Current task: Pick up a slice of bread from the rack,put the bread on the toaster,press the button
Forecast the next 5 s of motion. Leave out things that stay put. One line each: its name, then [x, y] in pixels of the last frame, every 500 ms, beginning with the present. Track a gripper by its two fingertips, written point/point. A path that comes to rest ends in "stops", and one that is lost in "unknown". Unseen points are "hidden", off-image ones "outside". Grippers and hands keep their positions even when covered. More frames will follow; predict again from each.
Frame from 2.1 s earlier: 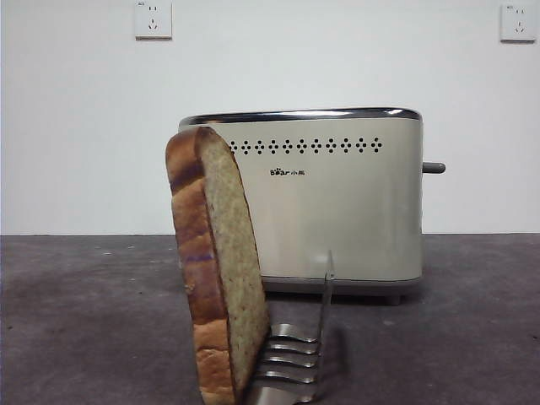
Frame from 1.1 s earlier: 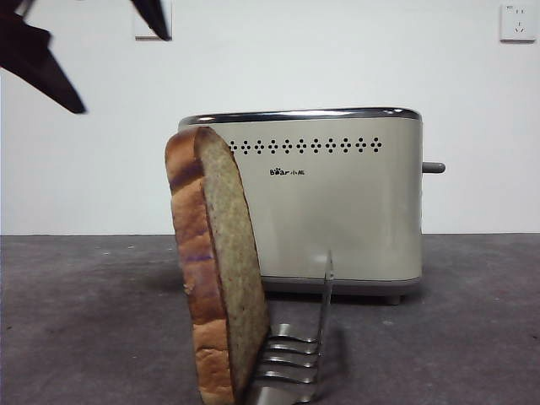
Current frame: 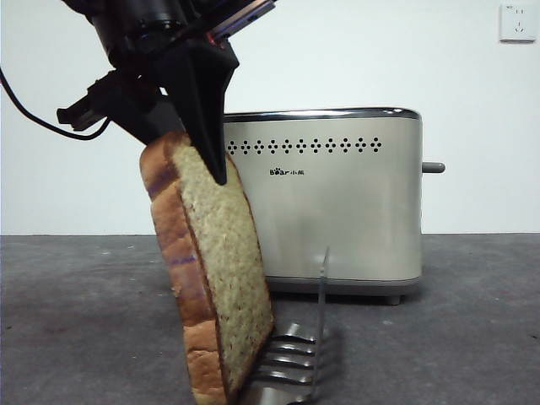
slice of bread: [208, 266] [212, 112] [260, 4] [276, 0] [284, 17] [288, 66] [282, 101] [292, 121] [291, 117] stops
left gripper: [192, 185]/[222, 183] [197, 57]/[224, 53] outside outside outside [272, 32]/[277, 28] [278, 75]/[283, 73] [296, 93]/[303, 93] [301, 85]/[320, 81] outside outside
right gripper: outside outside outside outside outside outside outside outside outside [472, 43]/[476, 48] [438, 104]/[441, 108]

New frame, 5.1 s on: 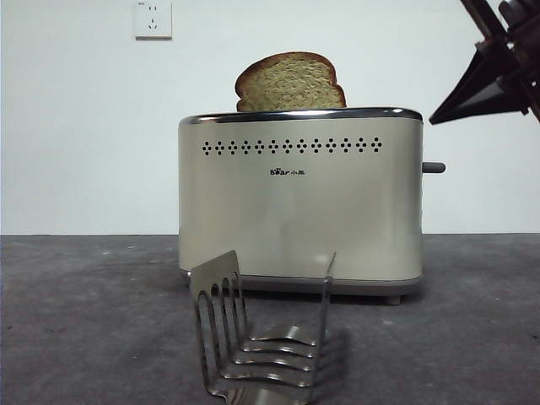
slice of bread: [291, 116] [291, 124] [295, 151] [301, 168] [302, 170] [302, 170] [302, 165] [304, 140] [303, 127] stops
gray toaster lever: [434, 168] [434, 177] [433, 202] [433, 220] [433, 223] [433, 223] [433, 216] [433, 182] [433, 173] stops
right gripper: [429, 120]/[432, 124] [424, 166]/[426, 170] [423, 190]/[426, 195] [424, 208]/[427, 213] [424, 211]/[427, 215] [426, 212]/[430, 217] [432, 207]/[435, 212] [460, 143]/[463, 147] [504, 42]/[508, 47] outside outside

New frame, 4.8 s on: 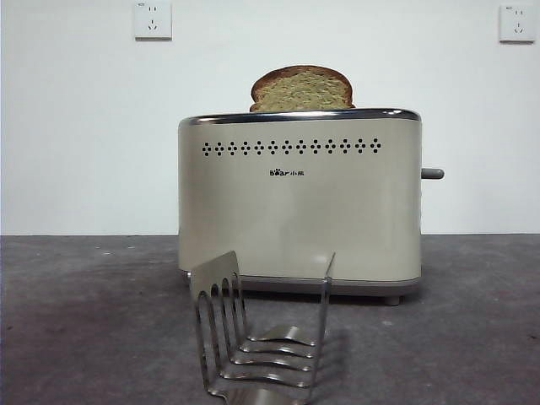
right gripper: outside outside outside outside outside outside [538, 26]/[538, 32] [530, 22]/[531, 28] [498, 4]/[499, 13] outside outside

